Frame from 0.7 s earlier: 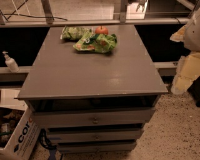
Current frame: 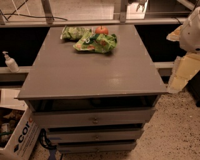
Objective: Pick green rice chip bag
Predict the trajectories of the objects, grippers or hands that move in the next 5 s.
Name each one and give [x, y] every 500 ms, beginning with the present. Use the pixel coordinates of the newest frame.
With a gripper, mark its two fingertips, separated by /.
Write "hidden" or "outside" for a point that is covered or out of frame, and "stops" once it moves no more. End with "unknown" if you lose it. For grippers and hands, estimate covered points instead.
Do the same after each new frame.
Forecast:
robot gripper: [172, 91]/[167, 38] [155, 84]/[153, 35] [138, 77]/[139, 33] [127, 72]/[130, 31] [124, 71]/[127, 30] [117, 69]/[122, 29] [108, 66]/[116, 29] [102, 62]/[113, 29] [100, 57]/[112, 28] [97, 54]/[109, 30] [96, 49]/[106, 32]

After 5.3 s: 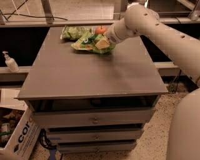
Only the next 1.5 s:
green rice chip bag: [94, 43] [95, 45] [99, 45] [102, 45]
robot gripper: [96, 46]/[104, 34] [98, 46]/[105, 35] [104, 46]/[109, 35] [108, 46]/[112, 34]

